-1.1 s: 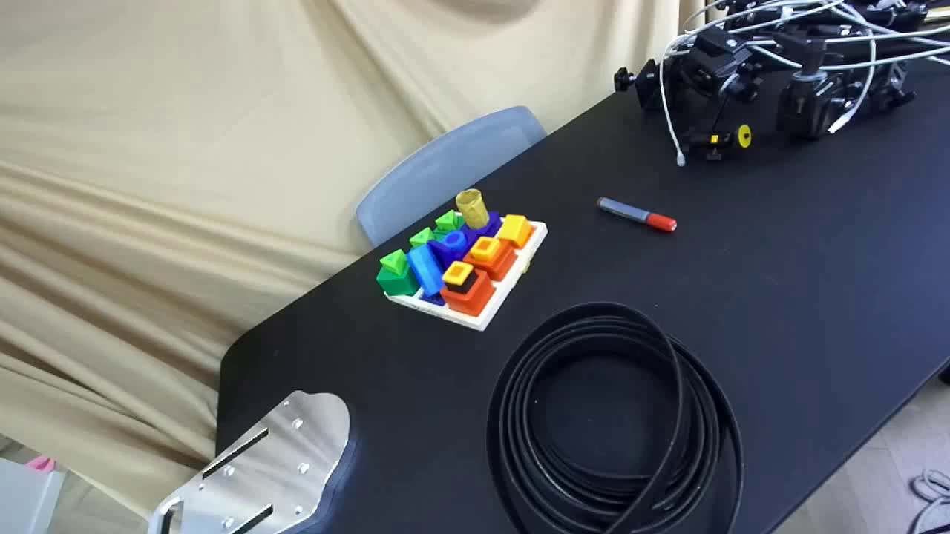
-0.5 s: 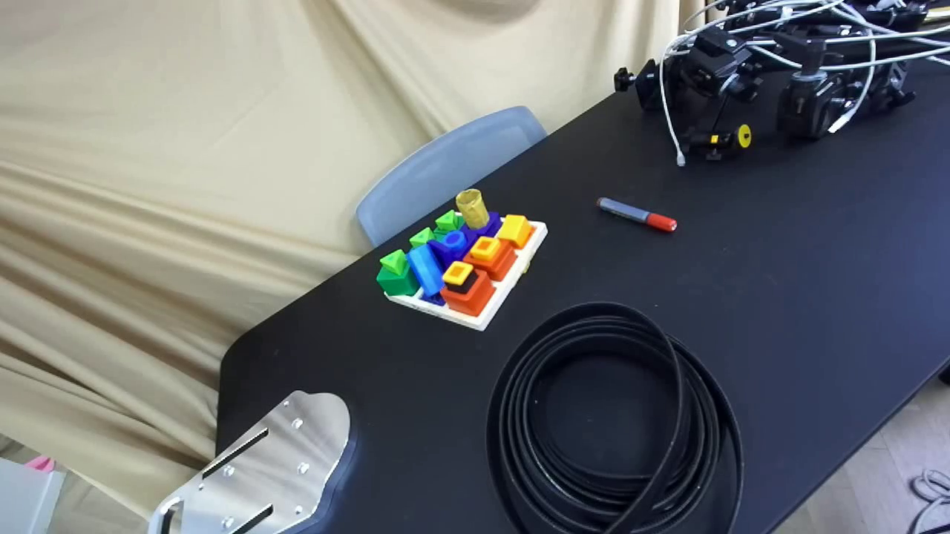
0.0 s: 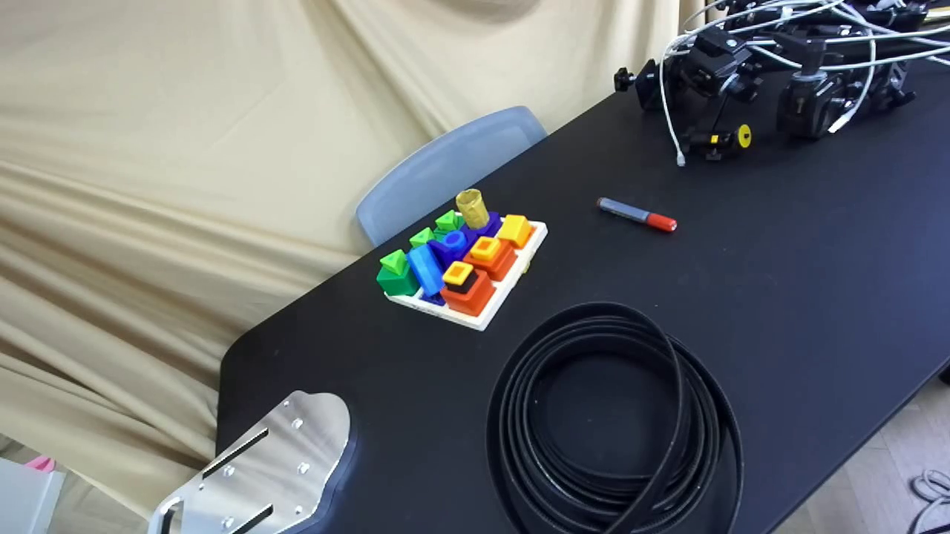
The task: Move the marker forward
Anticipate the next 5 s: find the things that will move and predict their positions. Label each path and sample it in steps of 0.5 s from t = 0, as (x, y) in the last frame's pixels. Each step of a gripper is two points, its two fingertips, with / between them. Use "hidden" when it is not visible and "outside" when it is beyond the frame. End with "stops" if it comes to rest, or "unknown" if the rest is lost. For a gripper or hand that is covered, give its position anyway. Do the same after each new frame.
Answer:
gripper: outside outside outside/(676, 36) (690, 57)/(637, 93) (688, 54)/(641, 94) (687, 113)/(649, 154) (681, 158)/(644, 195) (669, 181)/(630, 214) (662, 197)/(633, 221) (649, 210)/(640, 218) (647, 211)/(639, 219)

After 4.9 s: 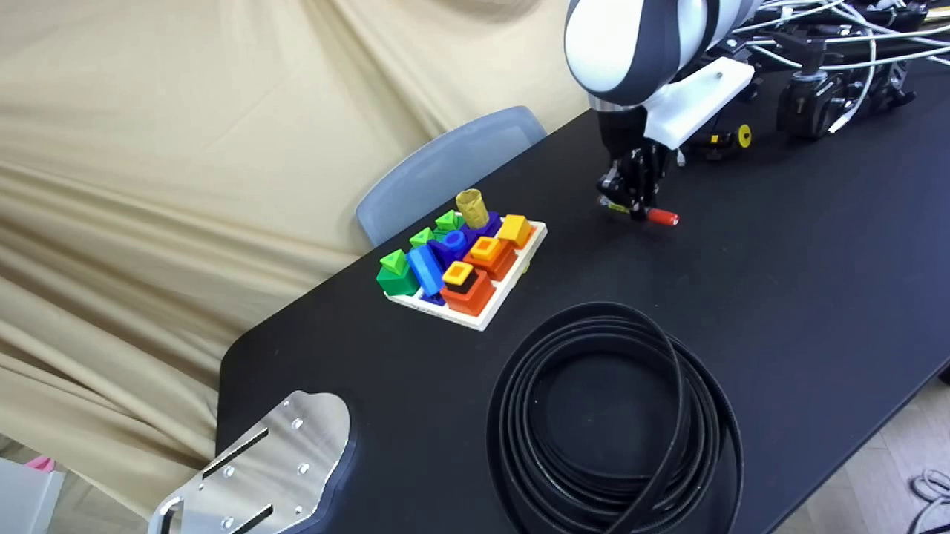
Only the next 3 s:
gray marker with red cap: (638, 209) (653, 216) (693, 225) (729, 232) (750, 239) (753, 245) (749, 251)
gripper: (647, 210)/(639, 218) (661, 213)/(653, 223) (708, 225)/(699, 236) (747, 233)/(738, 243) (764, 237)/(755, 248) (768, 241)/(757, 253) (775, 223)/(741, 258)

